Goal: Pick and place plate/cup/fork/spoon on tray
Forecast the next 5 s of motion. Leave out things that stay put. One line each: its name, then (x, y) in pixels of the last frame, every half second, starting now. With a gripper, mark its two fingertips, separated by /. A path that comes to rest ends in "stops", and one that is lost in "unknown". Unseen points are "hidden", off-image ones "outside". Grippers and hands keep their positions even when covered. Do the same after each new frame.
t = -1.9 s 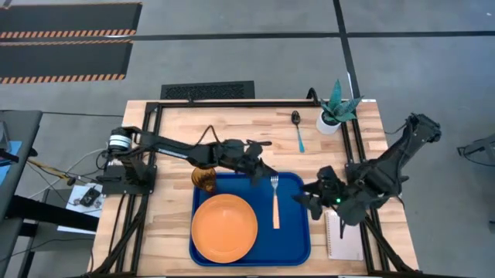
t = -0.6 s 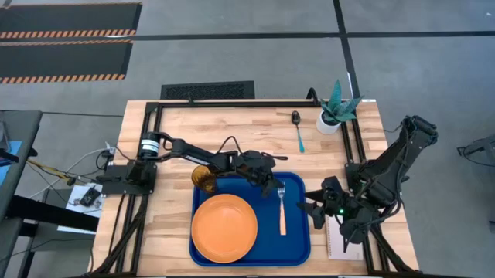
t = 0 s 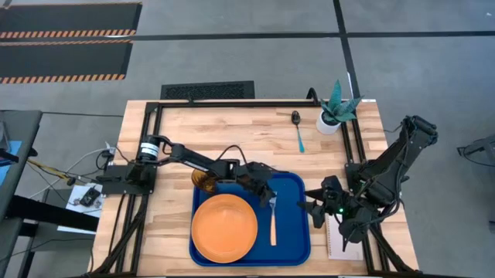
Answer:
spoon with teal handle: (299, 131) (299, 131) (299, 131) (299, 131) (299, 131) (299, 131) (299, 131) (297, 131) (295, 138) (293, 149) (291, 168)
robot's left gripper: (276, 195)/(276, 195) (274, 197)/(274, 197) (273, 195)/(274, 197) (272, 190)/(275, 195) (276, 174)/(279, 178) (266, 143)/(268, 149) (249, 130)/(251, 136) (247, 130)/(249, 137) (246, 131)/(248, 138) (241, 126)/(245, 131) (241, 127)/(245, 132)
robot's right gripper: (297, 203)/(304, 193) (298, 203)/(305, 193) (298, 203)/(305, 193) (298, 203)/(305, 193) (294, 172)/(305, 168) (292, 135)/(305, 131) (290, 137)/(302, 134) (293, 142)/(300, 140) (295, 142)/(296, 142) (291, 145)/(291, 145) (292, 180)/(292, 180)

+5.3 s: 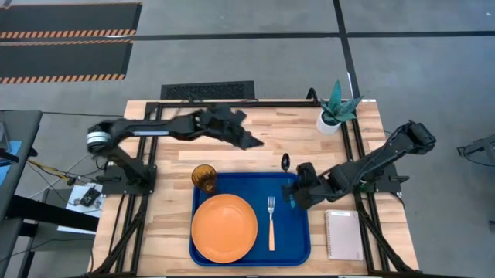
spoon with teal handle: (288, 180) (288, 181) (285, 181) (283, 181) (282, 181) (284, 183) (286, 196) (288, 212) (286, 215) stops
robot's left gripper: (258, 141)/(262, 143) (275, 153)/(279, 155) (274, 155)/(278, 157) (276, 157)/(279, 158) (278, 158)/(278, 158) (277, 161)/(277, 161) (279, 176)/(279, 176) (288, 190)/(288, 190) (288, 193)/(288, 193) stops
robot's right gripper: (288, 189)/(289, 189) (287, 190)/(287, 189) (285, 189)/(285, 189) (283, 188)/(284, 188) (283, 188)/(283, 188) (283, 195)/(289, 192) (315, 228)/(324, 224) (323, 229)/(332, 225) stops

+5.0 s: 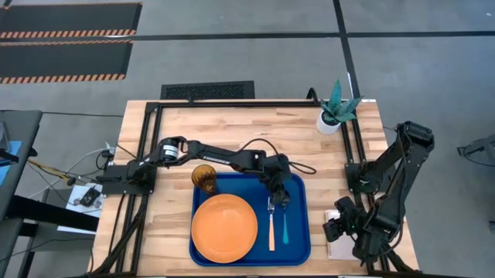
robot's left gripper: (285, 194)/(285, 195) (285, 192)/(286, 196) (284, 186)/(287, 193) (292, 165)/(293, 171) (228, 78)/(223, 88) (121, 90)/(110, 110) (152, 126)/(143, 140) (179, 144)/(173, 153) (180, 142)/(175, 152) (185, 139)/(183, 148) (183, 128)/(185, 134)
robot's right gripper: (324, 225)/(332, 222) (324, 225)/(332, 221) (324, 225)/(332, 221) (318, 218)/(327, 215) (301, 176)/(308, 168) (325, 120)/(330, 109) (342, 123)/(342, 115) (326, 141)/(325, 134) (313, 156)/(313, 148) stops

